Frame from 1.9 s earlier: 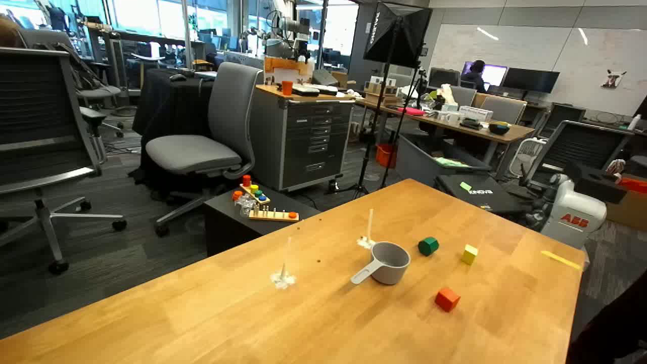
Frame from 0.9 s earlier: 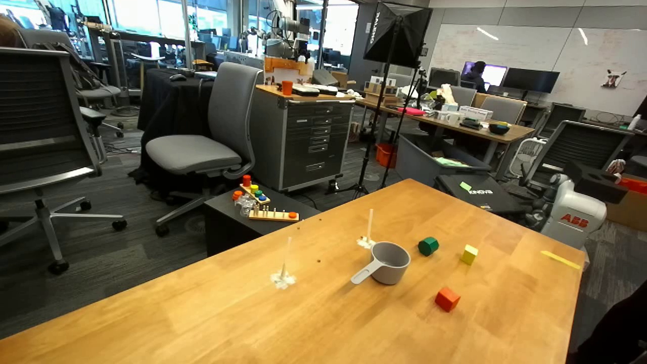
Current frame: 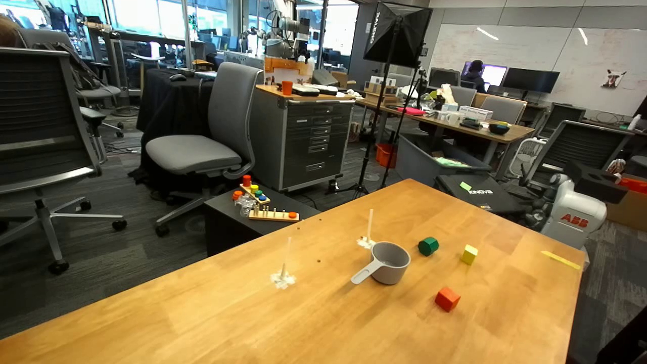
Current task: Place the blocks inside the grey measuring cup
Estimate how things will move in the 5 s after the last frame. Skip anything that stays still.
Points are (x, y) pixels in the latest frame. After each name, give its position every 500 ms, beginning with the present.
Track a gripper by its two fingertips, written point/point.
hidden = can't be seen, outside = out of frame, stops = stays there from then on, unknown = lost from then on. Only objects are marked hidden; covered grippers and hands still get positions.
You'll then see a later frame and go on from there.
gripper: outside outside outside outside (610, 138)/(585, 153) (608, 138)/(584, 154) (592, 149)/(565, 164) (545, 167)/(514, 179) (510, 185)/(477, 195) (496, 189)/(464, 200) (502, 204)/(469, 216)

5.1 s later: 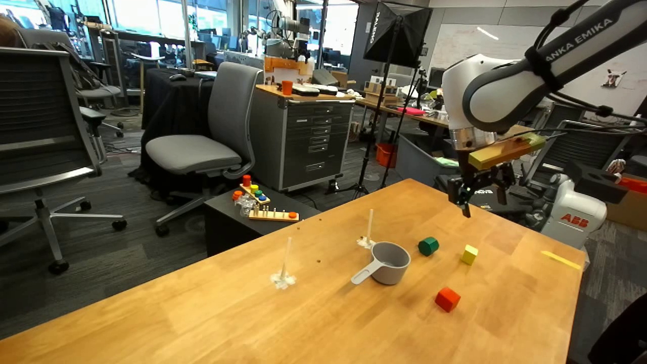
gripper: (502, 204)/(469, 216) (503, 213)/(471, 226) (498, 226)/(469, 238) (484, 219)/(457, 229) (481, 220)/(453, 230) (476, 223)/(449, 234) (475, 237)/(448, 251) (484, 234)/(457, 248) (486, 230)/(459, 244) (480, 234)/(454, 249) (476, 240)/(452, 258)

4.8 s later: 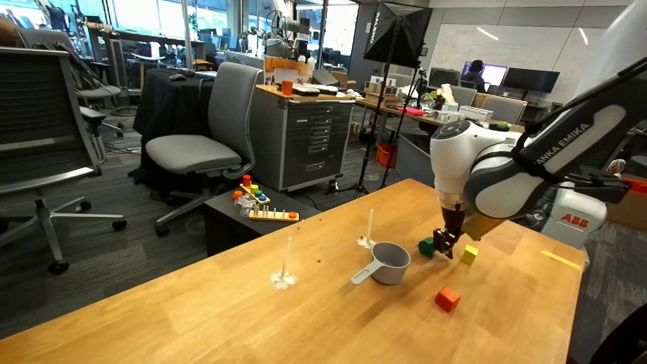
gripper: (476, 239)/(451, 256) (476, 241)/(458, 254) (476, 243)/(472, 245) (481, 240)/(472, 245) (481, 240)/(472, 245) (481, 240)/(472, 245) (470, 236)/(451, 249) (456, 238)/(436, 249) (477, 242)/(455, 252) (490, 243)/(466, 253) (481, 247)/(458, 258)

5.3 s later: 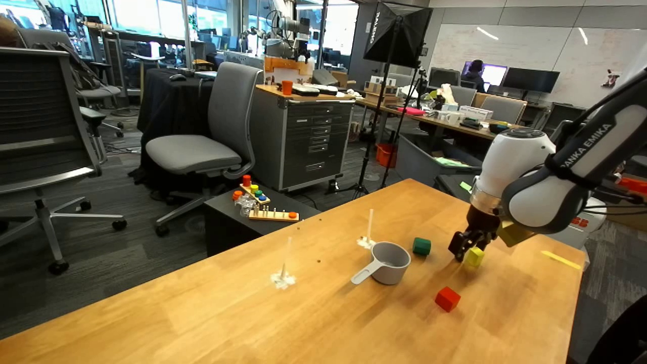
yellow block: (474, 258) (475, 256) (472, 256) (467, 256) (467, 256) (467, 256) (468, 257) (464, 252) (460, 245) stops
gripper: (478, 252)/(458, 261) (473, 255)/(464, 259) (473, 255)/(463, 259) (454, 244)/(444, 248) (439, 231)/(426, 235) (467, 234)/(440, 244) (482, 245)/(462, 262) (481, 235)/(475, 258) (466, 236)/(466, 246) (465, 241)/(465, 241) (466, 236)/(467, 250)

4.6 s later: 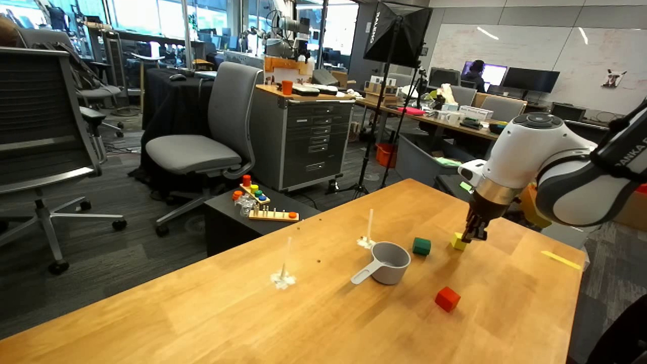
yellow block: (459, 242) (460, 240) (460, 240) (460, 240) (460, 240) (460, 240) (460, 240) (460, 239) (462, 239) (459, 236) (448, 228)
gripper: (465, 240)/(465, 242) (466, 234)/(468, 251) (459, 219)/(461, 243) (451, 217)/(453, 238) (447, 223)/(448, 242) (449, 229)/(449, 247) (451, 233)/(452, 251) (452, 237)/(452, 249) (454, 238)/(454, 244) (455, 238)/(454, 244) (441, 226)/(439, 232)

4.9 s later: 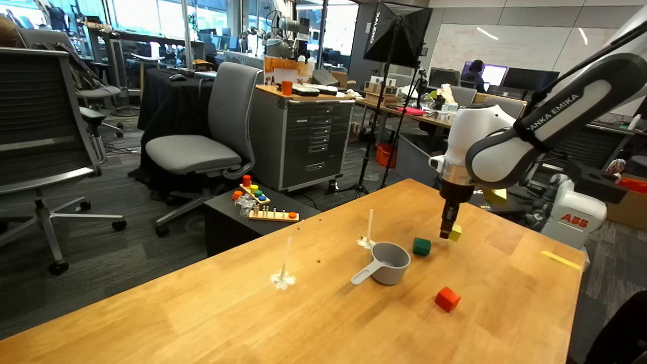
yellow block: (454, 233) (433, 215) (414, 211) (398, 225) (396, 233) (398, 239) (393, 247) (379, 262) stops
gripper: (446, 231)/(445, 238) (425, 210)/(422, 217) (405, 205)/(402, 212) (390, 222)/(385, 229) (389, 227)/(384, 234) (395, 238)/(389, 244) (393, 237)/(386, 245) (394, 230)/(378, 246) (395, 225)/(378, 242) (400, 219)/(380, 235) (414, 199)/(393, 213)

